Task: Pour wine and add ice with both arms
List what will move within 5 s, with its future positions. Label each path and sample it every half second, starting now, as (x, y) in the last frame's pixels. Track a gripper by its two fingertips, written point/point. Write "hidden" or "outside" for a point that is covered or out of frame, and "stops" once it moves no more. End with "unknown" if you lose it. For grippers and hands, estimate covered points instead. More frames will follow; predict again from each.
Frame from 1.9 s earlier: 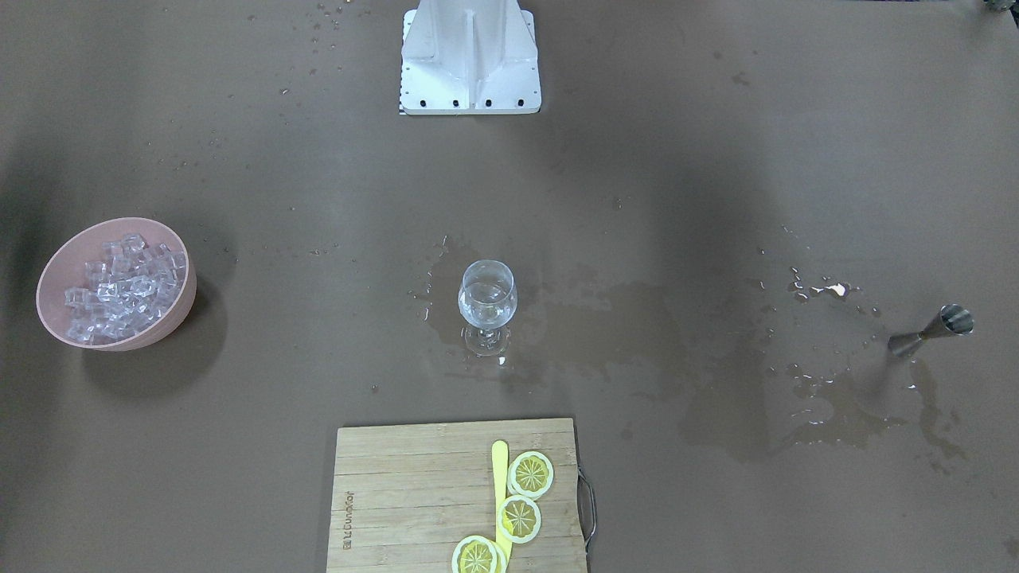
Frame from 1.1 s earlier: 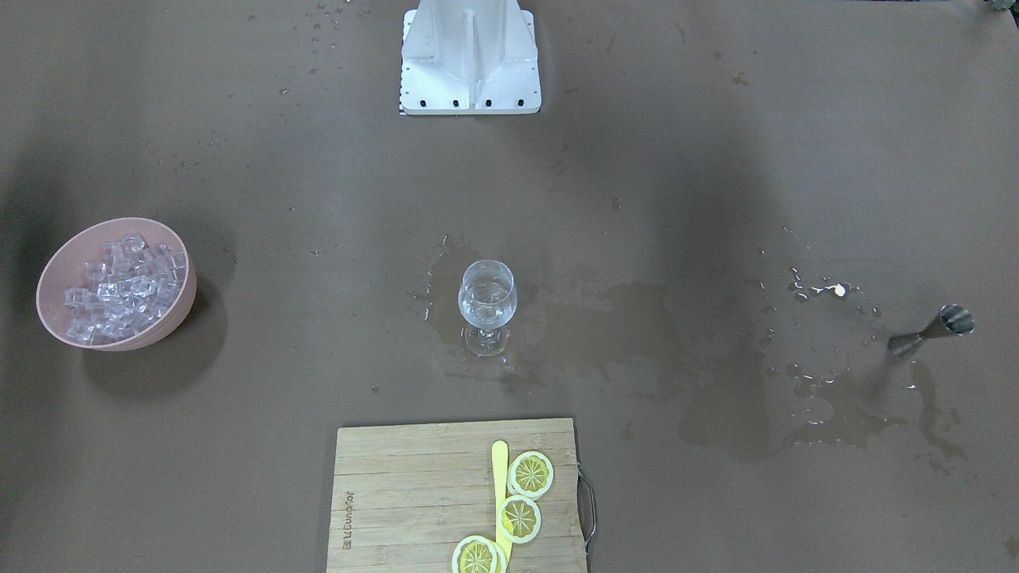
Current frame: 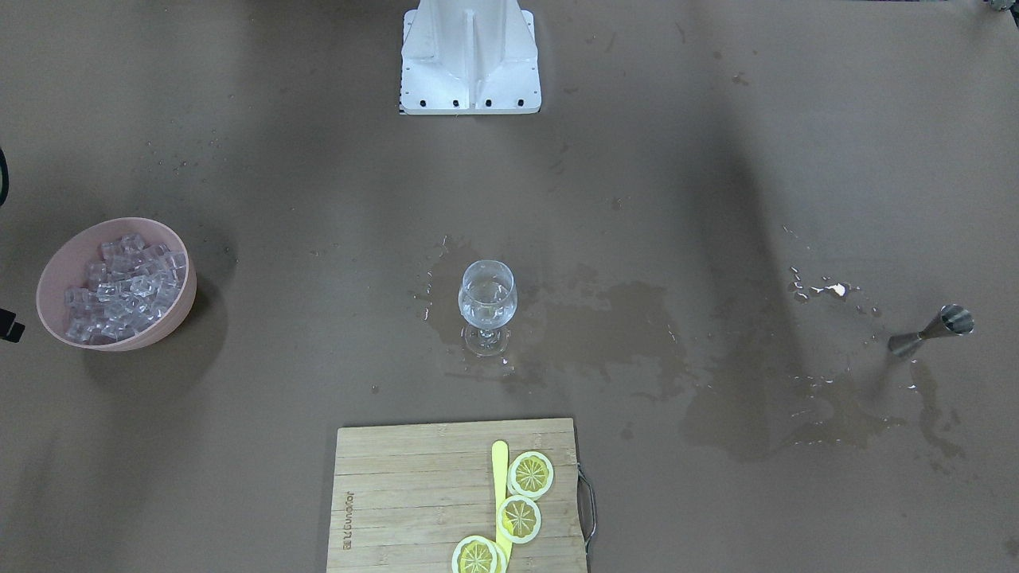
robot's left gripper: outside outside outside/(1002, 286) outside/(979, 282) (1008, 301)/(950, 288) (975, 309)/(918, 299) (962, 325)/(904, 316) (963, 338)/(905, 330) (964, 338)/(906, 330) (957, 331)/(900, 322) (953, 331)/(896, 322)
robot's right gripper: (17, 333)/outside (90, 299)/(24, 285) (118, 291)/(55, 278) (123, 291)/(60, 278) (134, 299)/(70, 287) (146, 314)/(82, 301) (142, 306)/(81, 292) (136, 301)/(78, 285) (154, 295)/(98, 279) (157, 282)/(105, 268) (153, 279)/(110, 267)

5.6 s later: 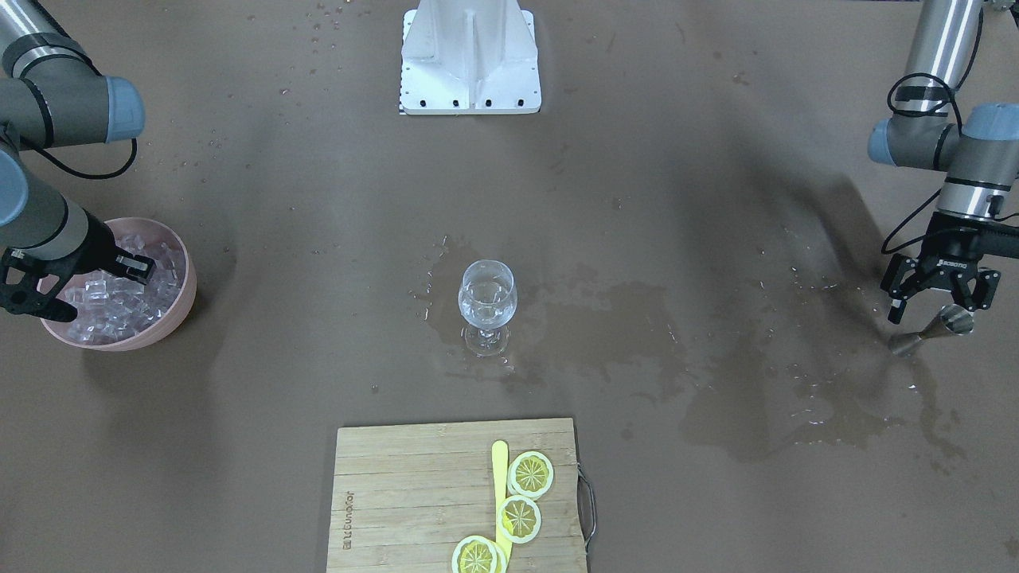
robot's left gripper: (950, 333)/(895, 323) (950, 336)/(898, 328) (948, 339)/(899, 331) (943, 341)/(901, 335) (938, 342)/(905, 337) (934, 342)/(909, 339) stops
robot's right gripper: (150, 279)/(119, 270) (146, 279)/(122, 272) (142, 278)/(125, 273) (138, 278)/(130, 276) (148, 284)/(116, 275) (145, 291)/(99, 277) (134, 290)/(103, 281) (129, 292)/(99, 282) (136, 292)/(108, 283) (143, 289)/(115, 281) (150, 284)/(122, 276)

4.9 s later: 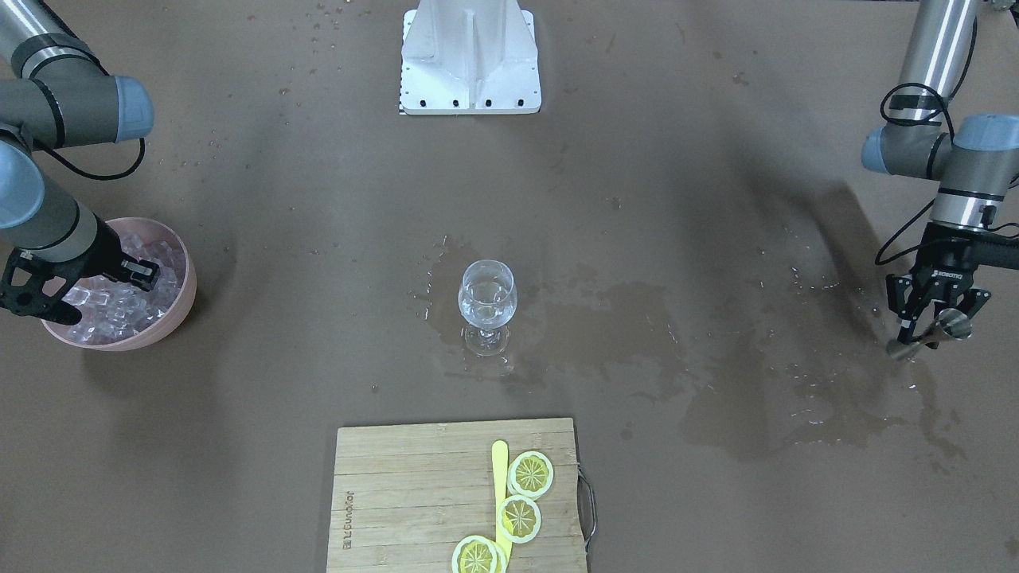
steel jigger: (930, 336) (930, 336) (930, 336) (930, 336) (930, 338) (930, 341) (926, 343) (923, 345) (914, 350) (886, 365) (858, 381)
robot's left gripper: (931, 348)/(904, 344) (929, 349)/(905, 345) (931, 349)/(907, 345) (935, 351)/(913, 348) (931, 351)/(916, 349) (929, 351)/(916, 349) (928, 351)/(915, 349) (926, 351)/(912, 349) (913, 360)/(899, 357) (883, 381)/(869, 377) (852, 397)/(836, 392)

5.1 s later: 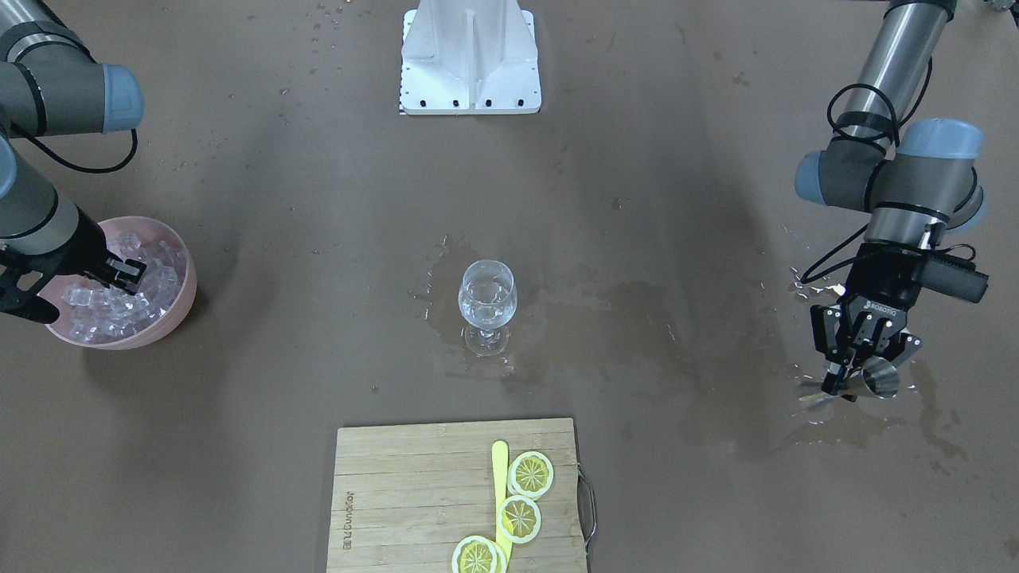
steel jigger: (850, 385) (785, 374) (720, 364) (675, 341) (635, 314) (602, 292) (583, 282) (564, 272) (551, 267) (544, 267) (543, 270)
clear ice cube: (119, 306) (119, 306) (119, 306) (119, 306) (119, 306) (120, 306) (120, 308) (121, 310) (125, 309) (134, 308) (141, 306)
robot's left gripper: (846, 399)/(831, 394) (802, 403)/(787, 398) (715, 385)/(700, 380) (674, 352)/(658, 346) (655, 334)/(639, 328) (593, 305)/(577, 300) (574, 298)/(558, 292) (565, 284)/(550, 279) (564, 286)/(550, 281) (554, 284)/(541, 279) (549, 286)/(537, 281)
robot's right gripper: (135, 289)/(115, 283) (131, 291)/(110, 285) (124, 292)/(104, 287) (122, 301)/(101, 295) (122, 307)/(101, 301) (118, 309)/(96, 303) (122, 311)/(101, 306) (127, 313)/(105, 308) (134, 309)/(112, 304) (145, 309)/(122, 304) (155, 306)/(132, 301)

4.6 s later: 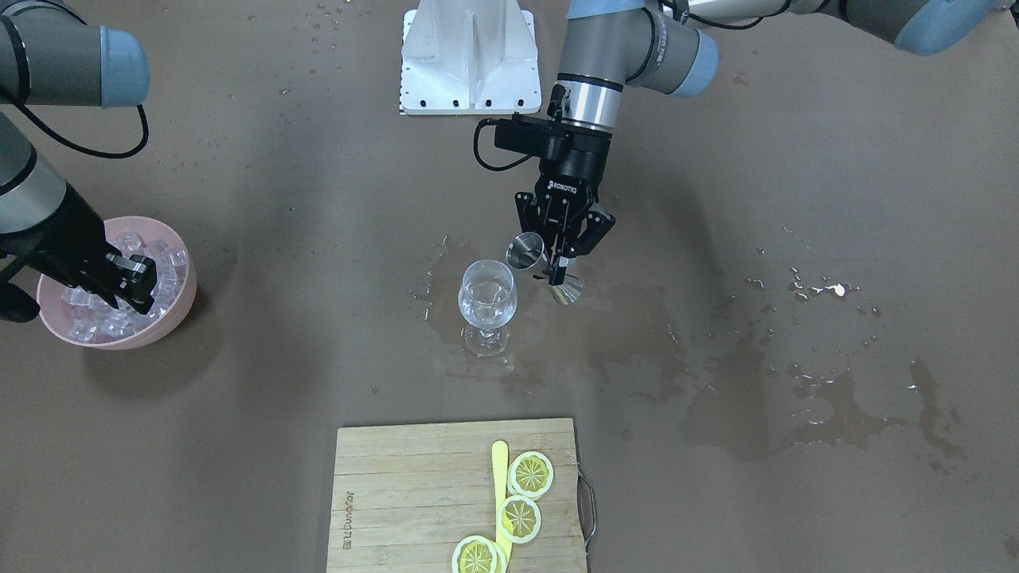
steel jigger: (543, 267) (543, 271) (543, 274) (544, 277) (545, 279) stops
clear ice cube: (135, 307) (142, 305) (148, 303) (152, 301) (153, 300) stops
robot's left gripper: (553, 284)/(541, 280) (548, 286)/(536, 281) (553, 289)/(542, 284) (550, 289)/(541, 285) (550, 292)/(540, 288) (558, 297)/(550, 293) stops
robot's right gripper: (147, 309)/(124, 304) (156, 305)/(133, 300) (162, 305)/(139, 300) stops

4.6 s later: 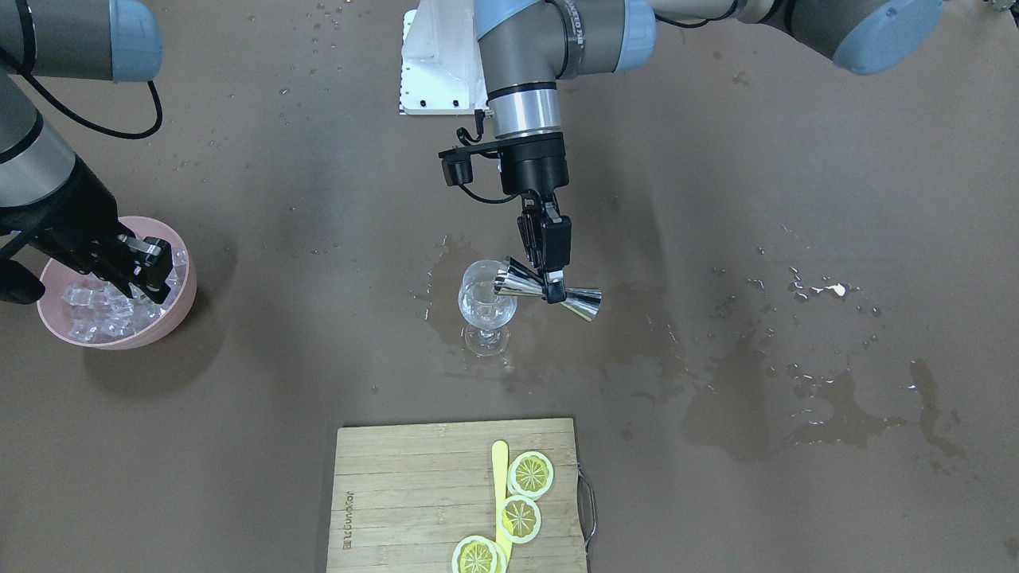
steel jigger: (545, 288) (545, 286) (545, 284) (543, 279) (536, 269) (555, 275) (595, 295) (662, 300) (733, 302) (801, 303) (850, 291)
clear ice cube: (153, 293) (155, 293) (156, 294) (158, 294) (161, 290) (168, 287) (179, 284) (243, 287) (315, 291) (385, 294) (434, 288)
robot's left gripper: (556, 302)/(551, 299) (553, 297)/(550, 295) (555, 295)/(554, 293) (553, 293)/(554, 291) (548, 285)/(549, 284) (538, 278)/(533, 275) (601, 309)/(591, 304) (674, 321)/(660, 315) (746, 313)/(731, 308) (803, 318)/(788, 313) (874, 301)/(859, 296)
robot's right gripper: (163, 298)/(140, 293) (166, 297)/(142, 293) (168, 299)/(144, 294) (169, 300)/(146, 295) (173, 298)/(149, 294) (181, 292)/(156, 288) (197, 289)/(172, 286) (251, 299)/(226, 297) (319, 306)/(292, 306) (404, 301)/(377, 303) (476, 294)/(451, 296)

